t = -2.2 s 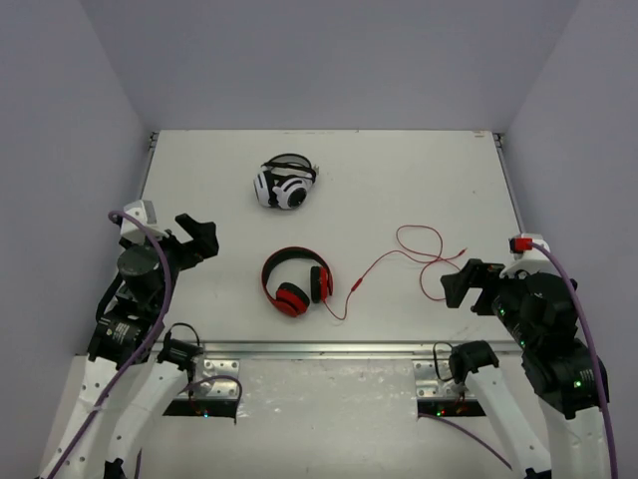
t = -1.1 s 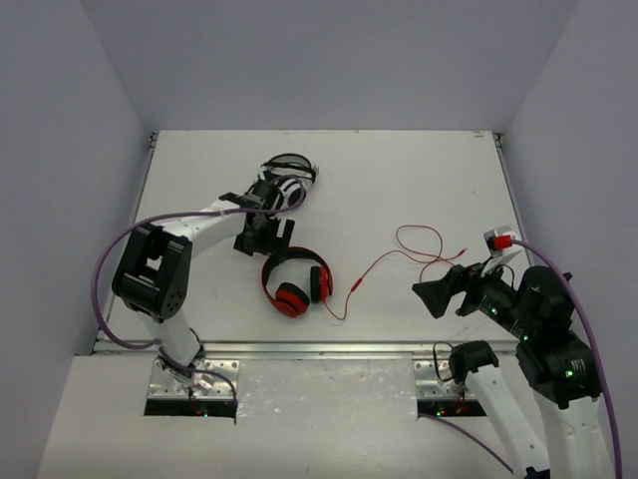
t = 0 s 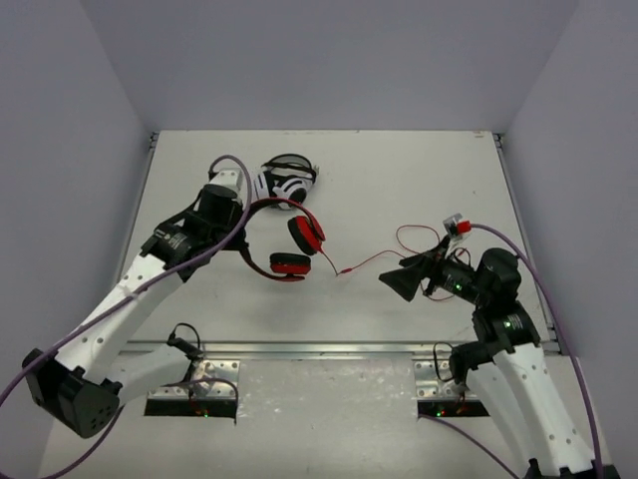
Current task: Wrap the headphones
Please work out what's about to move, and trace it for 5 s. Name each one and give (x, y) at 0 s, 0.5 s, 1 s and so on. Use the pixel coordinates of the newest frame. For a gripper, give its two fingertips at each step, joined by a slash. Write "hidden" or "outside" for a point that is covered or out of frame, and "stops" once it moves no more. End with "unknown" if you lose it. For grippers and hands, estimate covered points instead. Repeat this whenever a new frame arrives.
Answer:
red headphones: (283, 239) (269, 223) (256, 208) (265, 215) (301, 255) (327, 288) (336, 293) (335, 283) (340, 256) (333, 202) (321, 128)
red headphone cable: (407, 257) (396, 256) (384, 260) (377, 267) (382, 272) (385, 278) (386, 274) (383, 271) (365, 262) (343, 254) (336, 242)
robot's left gripper: (243, 234)/(243, 234) (224, 216)/(224, 216) (206, 198)/(206, 198) (213, 205)/(213, 205) (271, 234)/(271, 234) (303, 260)/(303, 260) (309, 262)/(309, 262) (309, 251)/(309, 251) (311, 215)/(311, 215) (295, 167)/(295, 167) (270, 137)/(270, 137)
robot's right gripper: (380, 274)/(399, 260) (343, 270)/(349, 245) (339, 271)/(340, 264) (360, 250)/(361, 249) (366, 224)/(367, 223) (359, 222)/(360, 221) (365, 207)/(365, 206) (346, 217)/(347, 216) (329, 218)/(330, 215) (313, 225)/(313, 224) (303, 260)/(303, 259)

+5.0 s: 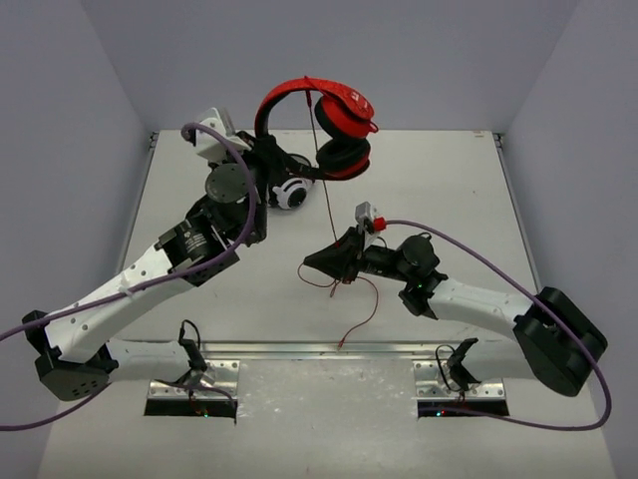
red headphones: (321, 128) (316, 141) (306, 212) (308, 251) (322, 255) (328, 256) (321, 241) (320, 221) (324, 213) (328, 205) (325, 204)
red headphone cable: (336, 242) (333, 244) (334, 268) (339, 280) (352, 266) (359, 254) (357, 249) (355, 241) (354, 237) (356, 234) (363, 230)
robot's left gripper: (269, 137)/(269, 137) (262, 145)/(262, 145) (261, 223)/(261, 223) (266, 248)/(266, 248) (287, 248)/(287, 248) (285, 237)/(285, 237) (278, 222)/(278, 222) (268, 190)/(268, 190) (276, 186)/(276, 186) (280, 171)/(280, 171) (276, 175)/(276, 175)
robot's right gripper: (303, 260)/(303, 259) (297, 276)/(297, 275) (318, 247)/(318, 246) (343, 222)/(343, 221) (362, 183)/(363, 182) (369, 180)/(369, 179) (363, 184)/(364, 183) (354, 180)/(354, 180) (352, 189)/(352, 189) (369, 184)/(370, 184) (395, 174)/(396, 174)

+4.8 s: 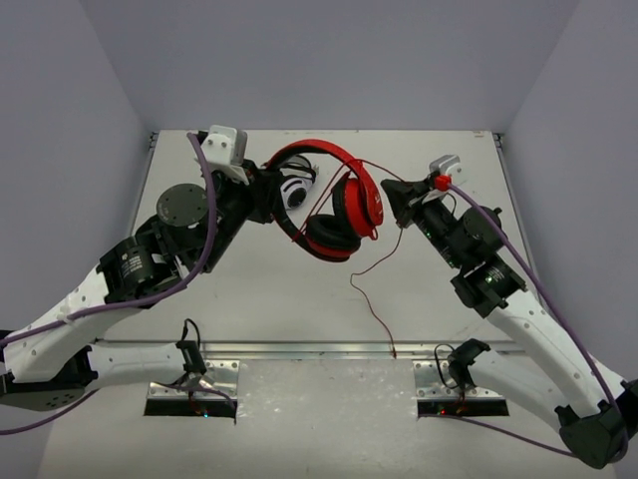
red headphones: (327, 202) (322, 208) (332, 215) (325, 178) (328, 114) (348, 85) (328, 83) (297, 73) (277, 77) (260, 92) (258, 171)
red headphone cable: (361, 232) (366, 228) (361, 229) (340, 204) (327, 157) (342, 148) (331, 141) (308, 131) (284, 133) (266, 142) (280, 206)
robot's left gripper: (278, 171)/(278, 171) (270, 180)/(270, 180) (287, 187)/(287, 187) (282, 157)/(282, 157) (270, 98)/(270, 98) (285, 84)/(285, 84) (280, 92)/(280, 92) (261, 94)/(261, 94) (245, 104)/(245, 104) (222, 111)/(222, 111) (211, 191)/(211, 191)
robot's right gripper: (384, 180)/(385, 179) (401, 169)/(402, 169) (379, 173)/(380, 173) (339, 186)/(339, 186) (307, 232)/(307, 231) (307, 247)/(308, 246) (310, 251)/(310, 250) (298, 243)/(299, 243) (283, 246)/(283, 245) (283, 268)/(283, 268) (284, 258)/(284, 257)

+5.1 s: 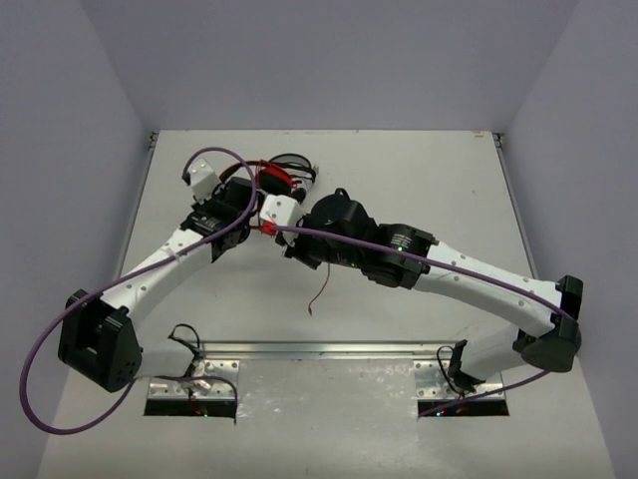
red headphones: (259, 193) (279, 217) (305, 228) (316, 230) (318, 224) (310, 204) (271, 165) (272, 156) (285, 156) (290, 199) (301, 230)
red headphone cable: (284, 224) (289, 224) (320, 228) (324, 220) (326, 223) (321, 215) (276, 180) (276, 171) (286, 170) (291, 206) (302, 234)
robot's left gripper: (219, 208)/(219, 208) (239, 227)/(239, 227) (266, 225)/(266, 225) (275, 221)/(275, 221) (277, 205)/(277, 205) (272, 186)/(272, 186) (236, 164)/(236, 164) (228, 166)/(228, 166) (243, 165)/(243, 165) (244, 204)/(244, 204) (258, 235)/(258, 235)
robot's right gripper: (283, 244)/(283, 243) (296, 216)/(297, 215) (333, 182)/(333, 181) (356, 164)/(357, 163) (345, 190)/(346, 189) (325, 205)/(325, 204) (301, 243)/(302, 242) (282, 265)/(282, 264) (263, 266)/(264, 266) (284, 268)/(285, 267) (298, 277)/(299, 276)

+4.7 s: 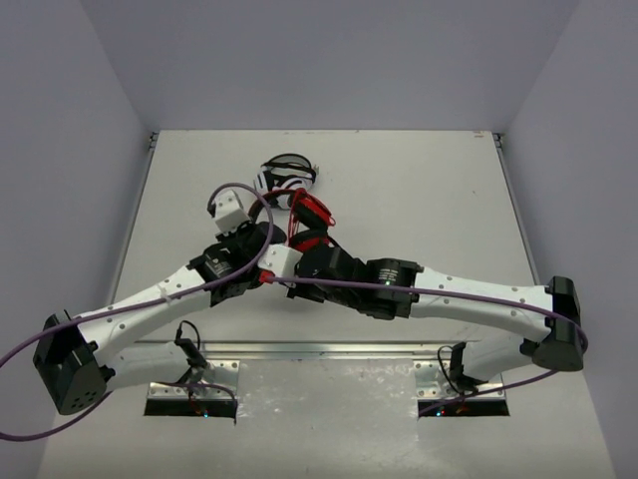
red headphones: (293, 224) (306, 235) (313, 241) (306, 233) (293, 224) (293, 237) (297, 244) (296, 232) (288, 213) (278, 205) (271, 199)
red headphone cable: (295, 229) (308, 238) (315, 243) (306, 235) (292, 227) (294, 239) (298, 246) (296, 235) (284, 219) (273, 214) (268, 209)
robot's left gripper: (250, 230)/(250, 230) (269, 237)/(269, 237) (276, 238)/(276, 238) (269, 237)/(269, 237) (255, 230)/(255, 230) (259, 243)/(259, 243) (269, 241)/(269, 241) (262, 243)/(262, 243) (251, 226)/(251, 226) (240, 222)/(240, 222) (238, 210)/(238, 210)
robot's right gripper: (295, 276)/(295, 275) (306, 273)/(306, 272) (308, 277)/(308, 276) (293, 282)/(293, 281) (266, 281)/(267, 280) (284, 280)/(284, 279) (294, 279)/(294, 278) (286, 287)/(286, 286) (271, 296)/(271, 295) (286, 311)/(286, 310) (280, 304)/(280, 303)

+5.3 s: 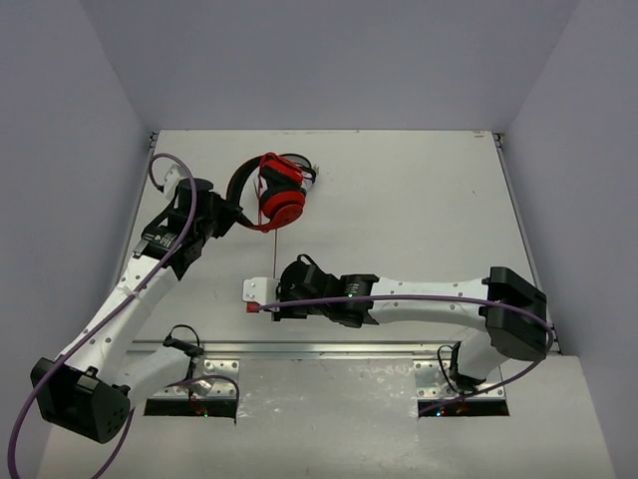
red headphones: (269, 194) (262, 193) (255, 215) (278, 250) (286, 254) (295, 255) (303, 260) (306, 276) (311, 291) (309, 293) (304, 291)
red headphone cable: (265, 205) (256, 203) (249, 221) (275, 252) (283, 255) (293, 257) (302, 262) (304, 277) (307, 291) (303, 293) (298, 290)
robot's left gripper: (236, 208)/(236, 208) (230, 208)/(230, 208) (225, 233)/(225, 233) (245, 257)/(245, 257) (253, 259)/(253, 259) (264, 258)/(264, 258) (275, 257)/(275, 257) (283, 258)/(283, 258) (284, 271)/(284, 271) (280, 277)/(280, 277) (269, 270)/(269, 270)
robot's right gripper: (275, 302)/(275, 301) (264, 302)/(265, 301) (244, 310)/(244, 309) (262, 313)/(261, 312) (276, 303)/(276, 302) (290, 298)/(289, 297) (288, 282)/(287, 281) (293, 269)/(293, 267) (307, 274)/(306, 272) (314, 270)/(314, 269) (313, 266)/(313, 261)

